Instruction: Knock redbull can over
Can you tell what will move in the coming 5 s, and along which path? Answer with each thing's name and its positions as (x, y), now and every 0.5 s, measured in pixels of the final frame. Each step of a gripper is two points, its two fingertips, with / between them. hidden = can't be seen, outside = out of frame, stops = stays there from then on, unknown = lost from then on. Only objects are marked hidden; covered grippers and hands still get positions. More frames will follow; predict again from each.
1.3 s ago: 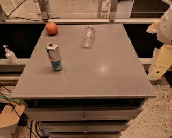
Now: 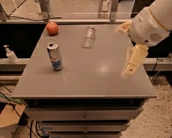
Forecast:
silver and blue Red Bull can: (55, 56) (55, 56) (55, 56) (55, 56) (55, 56) (55, 56) (55, 56) (55, 56) (55, 57) (56, 56) (61, 51)
robot gripper with yellow fingers: (124, 76)/(115, 31) (120, 76)/(112, 31) (104, 75)/(95, 31) (84, 73)/(74, 32) (71, 69)/(62, 33) (67, 71)/(58, 36) (62, 73)/(54, 39) (58, 75)/(51, 43) (55, 73)/(51, 49) (53, 66)/(52, 52) (58, 58)/(57, 46)

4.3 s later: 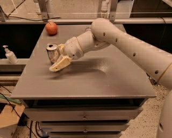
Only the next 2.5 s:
silver and blue Red Bull can: (55, 57) (59, 52) (65, 49) (70, 49) (75, 53) (79, 55)
robot gripper with yellow fingers: (51, 69)/(50, 53) (56, 61)/(55, 48) (62, 57)/(61, 46) (69, 58)/(67, 47) (76, 61)/(75, 51) (81, 63)/(80, 53)

